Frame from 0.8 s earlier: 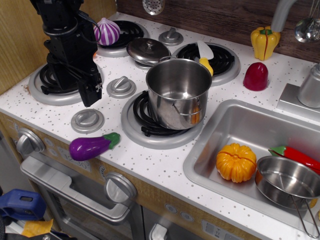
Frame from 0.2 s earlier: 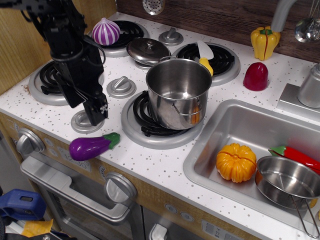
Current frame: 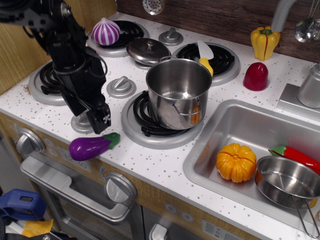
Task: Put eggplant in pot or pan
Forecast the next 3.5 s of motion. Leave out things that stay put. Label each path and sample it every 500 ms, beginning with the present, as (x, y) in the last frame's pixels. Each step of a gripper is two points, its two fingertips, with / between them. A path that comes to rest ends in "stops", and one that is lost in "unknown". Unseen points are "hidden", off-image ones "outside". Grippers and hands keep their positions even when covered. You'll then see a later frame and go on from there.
purple toy eggplant: (93, 146) (93, 146) (93, 146) (95, 144) (88, 135) (67, 110) (85, 73) (121, 51)
black robot gripper: (100, 132)/(78, 115) (105, 147)/(83, 128) (114, 156)/(93, 137) (117, 149)/(104, 138) (112, 139)/(104, 132) (95, 116)/(87, 109) (114, 80)/(106, 73) (150, 58)/(141, 50)

